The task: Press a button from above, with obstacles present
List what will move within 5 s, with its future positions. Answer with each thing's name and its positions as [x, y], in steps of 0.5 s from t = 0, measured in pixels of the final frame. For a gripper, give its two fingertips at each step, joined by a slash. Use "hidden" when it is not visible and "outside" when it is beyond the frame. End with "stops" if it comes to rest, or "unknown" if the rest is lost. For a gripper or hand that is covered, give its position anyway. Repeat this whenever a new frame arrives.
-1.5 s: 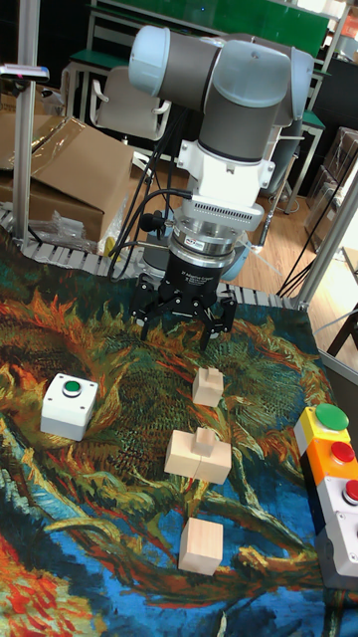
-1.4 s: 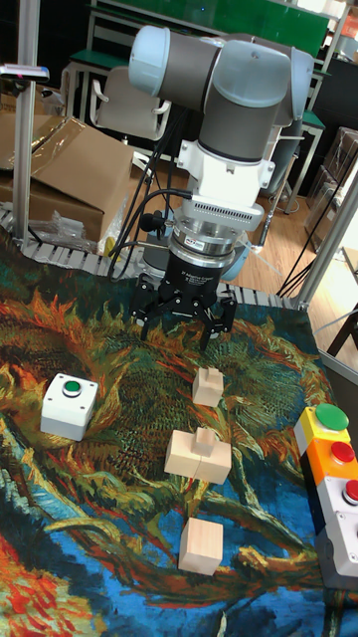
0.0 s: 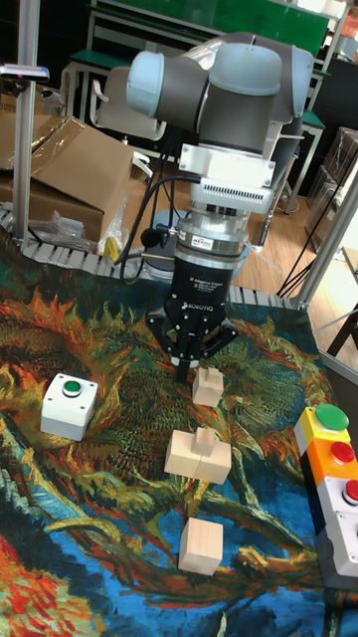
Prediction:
black two-finger gripper: [179, 381]/[183, 382] [180, 380]/[184, 380] [180, 378]/[185, 378] [181, 376]/[185, 376] [173, 372]/[201, 371] [167, 367]/[213, 365] [166, 363]/[210, 359] [150, 362]/[192, 359] [133, 361]/[175, 359] [119, 363]/[160, 361] [108, 369]/[149, 367]

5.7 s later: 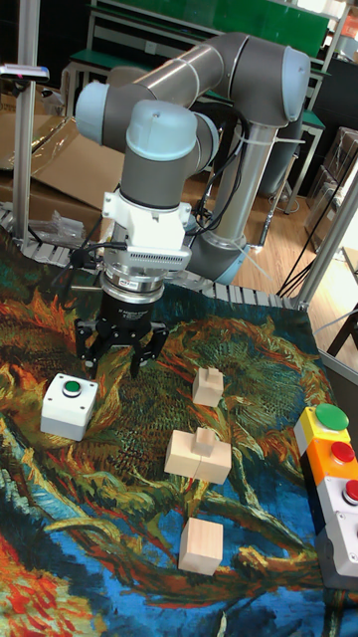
black two-finger gripper: [92, 377]/[134, 376] [86, 380]/[127, 379] [80, 383]/[121, 381] [74, 386]/[114, 383] [74, 388]/[113, 385] stops

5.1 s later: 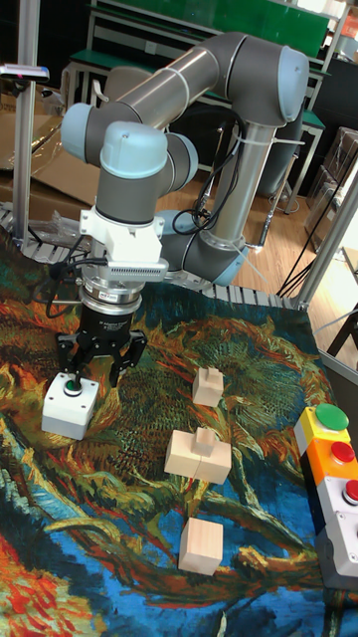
black two-finger gripper: [76, 389]/[114, 386] [76, 389]/[114, 387] [75, 389]/[113, 387] [75, 390]/[113, 387] [76, 390]/[114, 387] [80, 389]/[110, 387] [85, 388]/[104, 386] [90, 386]/[97, 386] [90, 386]/[95, 386] [89, 386]/[93, 386] [88, 389]/[92, 389]

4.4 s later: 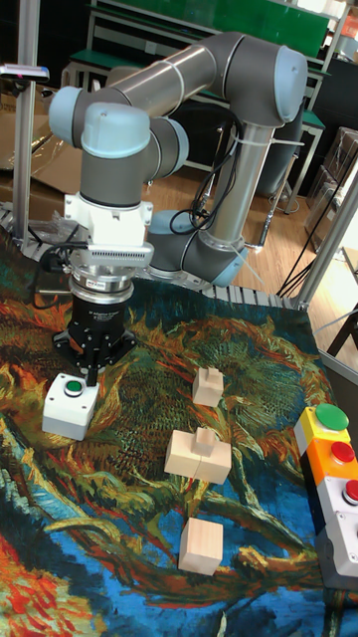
black two-finger gripper: [89, 386]/[93, 386] [88, 388]/[93, 388] [87, 391]/[92, 391] [78, 394]/[82, 394] [76, 392]/[80, 392] [76, 393]/[81, 393] [77, 393]/[81, 393] stops

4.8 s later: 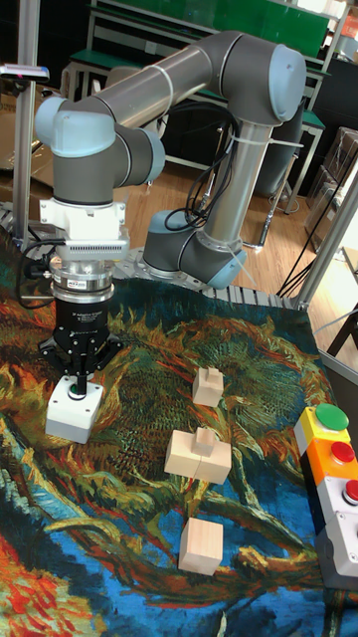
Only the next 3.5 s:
black two-finger gripper: [79, 395]/[84, 395] [80, 393]/[84, 393] [80, 391]/[84, 391] [82, 390]/[87, 390] [86, 390]/[90, 390] [89, 390]/[94, 391] [105, 398]/[109, 399] [123, 408]/[127, 409]

